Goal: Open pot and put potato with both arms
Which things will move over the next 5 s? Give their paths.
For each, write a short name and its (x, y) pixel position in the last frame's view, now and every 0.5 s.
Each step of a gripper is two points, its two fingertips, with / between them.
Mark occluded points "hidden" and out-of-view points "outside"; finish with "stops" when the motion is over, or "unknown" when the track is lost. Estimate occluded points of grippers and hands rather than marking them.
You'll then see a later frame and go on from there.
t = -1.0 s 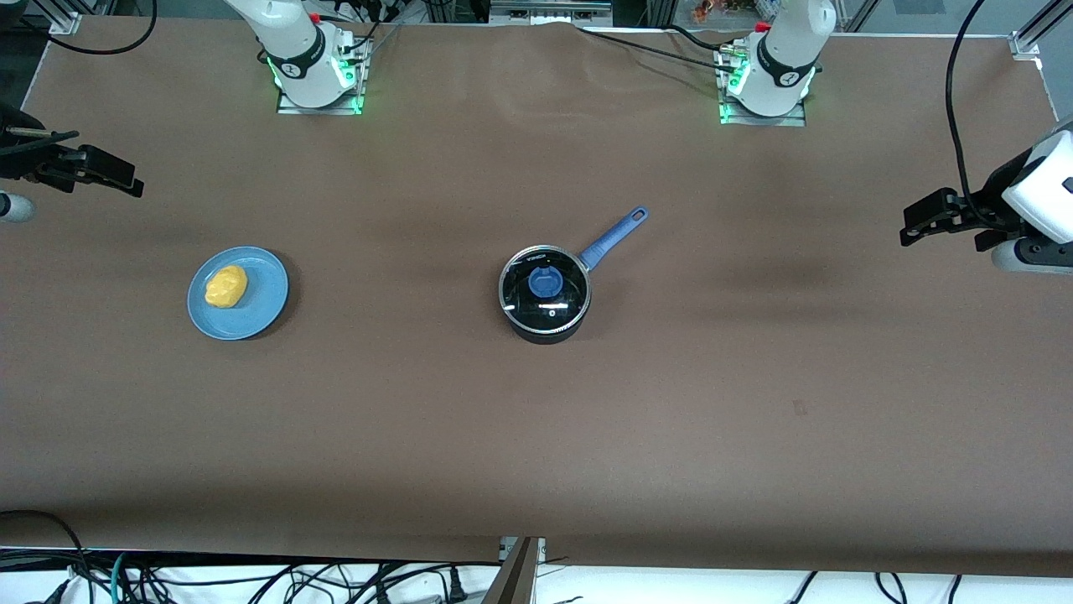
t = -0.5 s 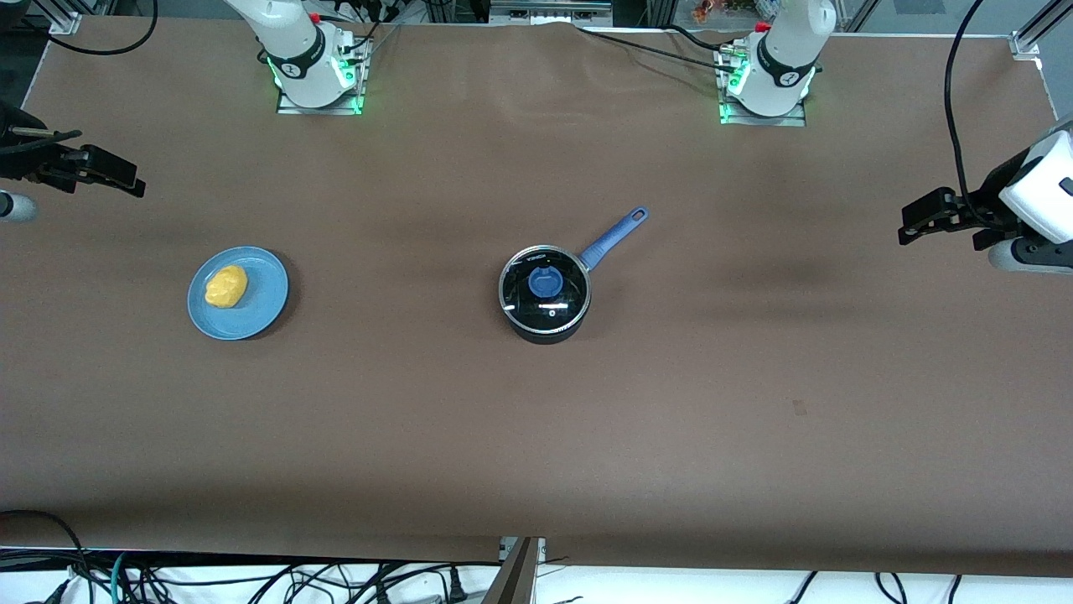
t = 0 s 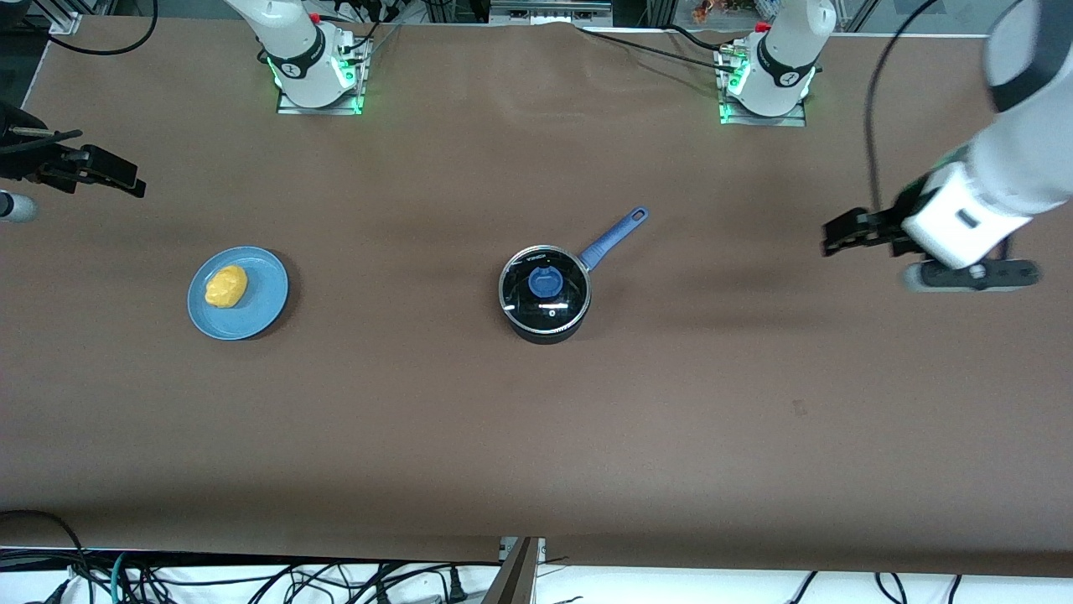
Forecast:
glass lid with blue knob: (545, 289) (545, 289) (545, 289) (545, 289) (545, 289) (546, 290) (548, 292) (550, 297) (606, 332) (727, 346) (830, 357)
robot's left gripper: (820, 252)/(883, 252) (629, 281)/(684, 274) (544, 280)/(594, 277) (519, 273)/(566, 270) (520, 277)/(566, 274) (522, 283)/(566, 279) (528, 285)/(560, 283) (529, 291)/(561, 287) (586, 321)/(621, 320) (761, 356)/(794, 366) (823, 352)/(853, 361)
robot's right gripper: (77, 187)/(140, 191) (77, 187)/(140, 191) (77, 187)/(140, 191) (92, 198)/(153, 202) (102, 207)/(162, 211) (103, 207)/(163, 211) (114, 219)/(171, 234) (170, 260)/(217, 278) (196, 274)/(241, 289) (213, 282)/(247, 294) (214, 280)/(243, 290)

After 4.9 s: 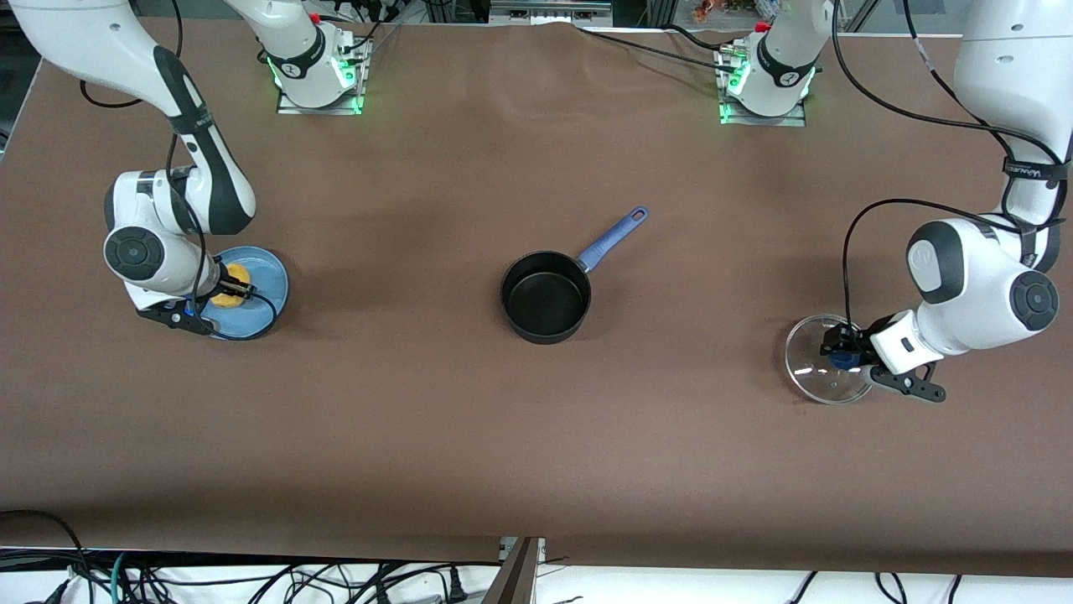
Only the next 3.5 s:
yellow potato: (230, 285) (331, 282) (433, 280) (518, 280) (544, 288) stops
robot's left gripper: (824, 354)/(853, 364) (816, 348)/(849, 357) (838, 329)/(883, 340) (886, 280)/(946, 286) (925, 237)/(993, 241) stops
robot's right gripper: (216, 282)/(244, 292) (250, 271)/(282, 281) (406, 269)/(435, 284) (520, 283)/(550, 291) (531, 284)/(558, 291) (524, 288)/(566, 296) (437, 274)/(489, 285) (256, 271)/(318, 275)

